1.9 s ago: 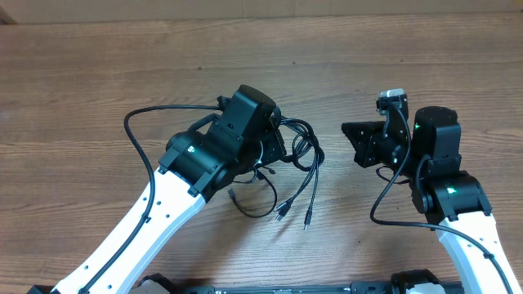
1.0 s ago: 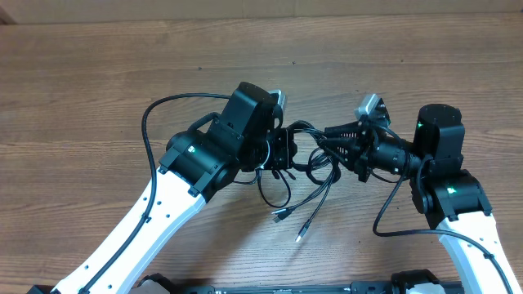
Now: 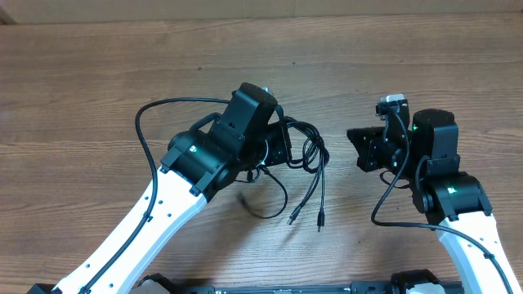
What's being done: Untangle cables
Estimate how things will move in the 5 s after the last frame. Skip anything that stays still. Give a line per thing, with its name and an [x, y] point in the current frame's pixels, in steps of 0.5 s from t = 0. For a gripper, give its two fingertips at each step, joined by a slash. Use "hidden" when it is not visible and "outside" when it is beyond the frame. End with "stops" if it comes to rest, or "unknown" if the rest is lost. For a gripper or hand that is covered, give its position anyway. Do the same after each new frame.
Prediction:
tangled black cable bundle: [297, 167] [297, 170] [299, 170] [300, 170] [300, 169] [302, 172] stops
robot's left gripper: [286, 144]/[287, 144] [292, 150]/[292, 150] [301, 150]/[302, 150] [301, 149]/[301, 149] [295, 148]/[295, 148] [298, 153]/[299, 153] [304, 159]/[305, 159] [307, 156]/[307, 156] [308, 155]/[309, 155] [313, 154]/[313, 154] [315, 156]/[315, 156]
robot's right gripper: [350, 133]/[350, 133] [320, 141]/[337, 122] [321, 144]/[326, 137] [329, 138]/[329, 137] [356, 129]/[356, 129] [325, 138]/[344, 123] [322, 147]/[325, 142] [323, 148]/[324, 147] [323, 148]/[324, 146] [319, 155]/[327, 140] [323, 146]/[324, 146]

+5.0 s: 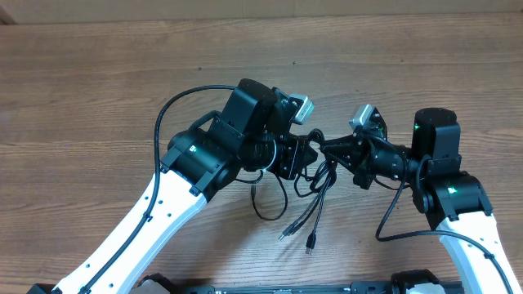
tangled black cable bundle: [304, 176] [305, 171] [312, 164] [306, 161] [293, 171] [303, 175] [301, 172] [295, 168] [298, 167] [304, 167] [308, 173]
robot's left gripper: [315, 156]/[315, 156] [300, 149]/[300, 149] [287, 144]/[287, 144] [286, 144]/[286, 144] [288, 147]/[288, 147] [308, 155]/[308, 155] [312, 153]/[312, 154] [304, 150]/[304, 150] [303, 150]/[304, 150] [308, 155]/[308, 155] [312, 167]/[312, 167]
robot's right gripper: [323, 146]/[324, 146] [325, 144]/[325, 144] [338, 132]/[338, 132] [383, 140]/[394, 144] [334, 139]/[362, 128] [320, 155]/[326, 141] [325, 146]/[325, 145] [361, 125]/[361, 125] [342, 133]/[348, 130] [315, 165]/[331, 130] [320, 149]/[328, 131]

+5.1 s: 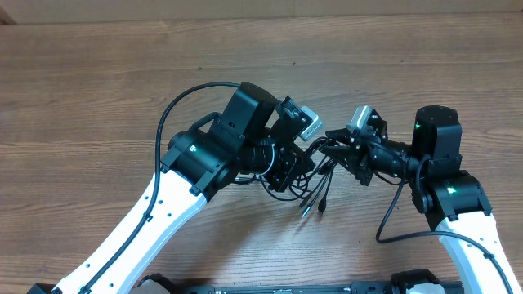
tangled black cable bundle: [309, 173] [309, 175] [309, 173] [311, 167] [304, 162] [275, 162] [300, 167] [300, 172] stops
robot's left gripper: [312, 167]/[313, 167] [303, 157]/[303, 157] [294, 149]/[294, 149] [277, 145]/[278, 145] [277, 144]/[277, 144] [284, 145]/[284, 145] [303, 148]/[303, 148] [312, 153]/[312, 153] [314, 155]/[314, 155] [316, 158]/[316, 158] [311, 155]/[311, 155]
robot's right gripper: [322, 145]/[326, 136] [323, 149]/[323, 149] [323, 150]/[323, 150] [341, 133]/[341, 133] [369, 154]/[376, 157] [323, 148]/[353, 132] [321, 156]/[335, 136] [327, 147]/[328, 145] [328, 145]/[329, 145] [346, 131]/[347, 131] [323, 140]/[346, 120]

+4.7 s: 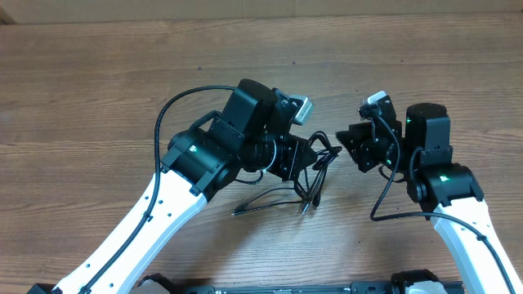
tangled black cable bundle: [302, 174] [304, 173] [305, 172] [305, 171] [302, 170] [300, 169] [296, 169] [291, 166] [281, 163] [280, 157] [280, 141]
robot's left gripper: [315, 157]/[315, 157] [307, 151]/[307, 151] [309, 145]/[309, 145] [322, 155]/[322, 156] [316, 149]/[317, 149] [303, 137]/[303, 137] [295, 131]/[296, 131] [278, 136]/[279, 136] [275, 144]/[275, 144] [284, 140]/[284, 141] [270, 109]/[270, 109]
robot's right gripper: [336, 134]/[348, 127] [317, 150]/[335, 125] [315, 161]/[330, 128] [318, 153]/[335, 122] [321, 142]/[323, 138] [320, 146]/[321, 145] [320, 147]/[320, 147] [319, 141]/[319, 141] [364, 126]/[364, 126] [340, 129]/[376, 130] [315, 133]/[340, 114]

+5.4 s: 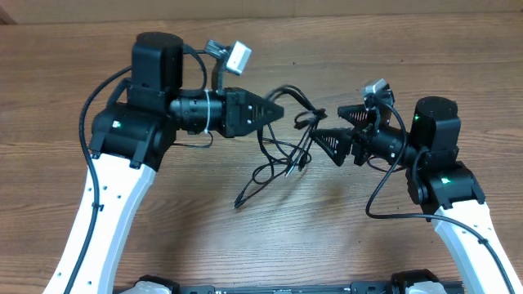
tangled black cable bundle: [284, 143] [295, 146] [297, 154] [277, 142] [287, 145] [306, 154] [308, 163] [306, 170] [308, 170] [304, 172] [297, 171]
robot's left gripper: [284, 113]/[284, 113] [307, 133]/[307, 133] [309, 136]/[309, 136] [284, 118]/[284, 118] [299, 121]/[299, 121] [324, 139]/[324, 139] [318, 132]/[325, 139] [243, 132]/[284, 145] [279, 125]/[303, 168] [286, 150]/[287, 152] [285, 146]/[285, 146]
robot's right gripper: [313, 131]/[338, 110] [330, 103]/[363, 99] [328, 92]/[356, 89] [350, 94]/[377, 93] [349, 146]/[363, 111] [343, 137]/[347, 120] [344, 137]/[344, 137] [344, 131]/[344, 131] [343, 136]/[343, 136] [343, 141]/[343, 141] [343, 155]/[343, 126]

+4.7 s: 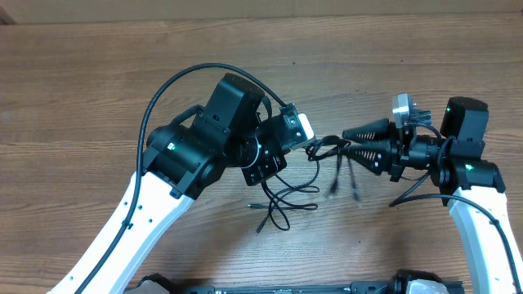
tangled black cable bundle: [302, 173] [294, 170] [302, 174] [306, 172] [311, 171] [314, 166] [316, 161] [316, 160] [314, 155] [311, 149] [311, 150]
robot's left gripper: [287, 150]/[287, 151] [286, 142]/[286, 142] [306, 159]/[306, 160] [316, 161]/[317, 161] [319, 163]/[319, 163] [292, 120]/[316, 164] [316, 123]/[325, 172] [322, 130]/[331, 168] [328, 112]/[340, 160] [336, 126]/[338, 135] [338, 128]/[338, 128]
robot's right gripper: [342, 148]/[343, 136] [344, 147]/[342, 131] [341, 147]/[346, 121] [341, 146]/[346, 119] [345, 133]/[345, 132] [344, 136]/[344, 135] [346, 126]/[346, 126] [345, 127]/[345, 127] [345, 129]/[345, 129] [344, 131]/[344, 131] [343, 142]/[346, 120]

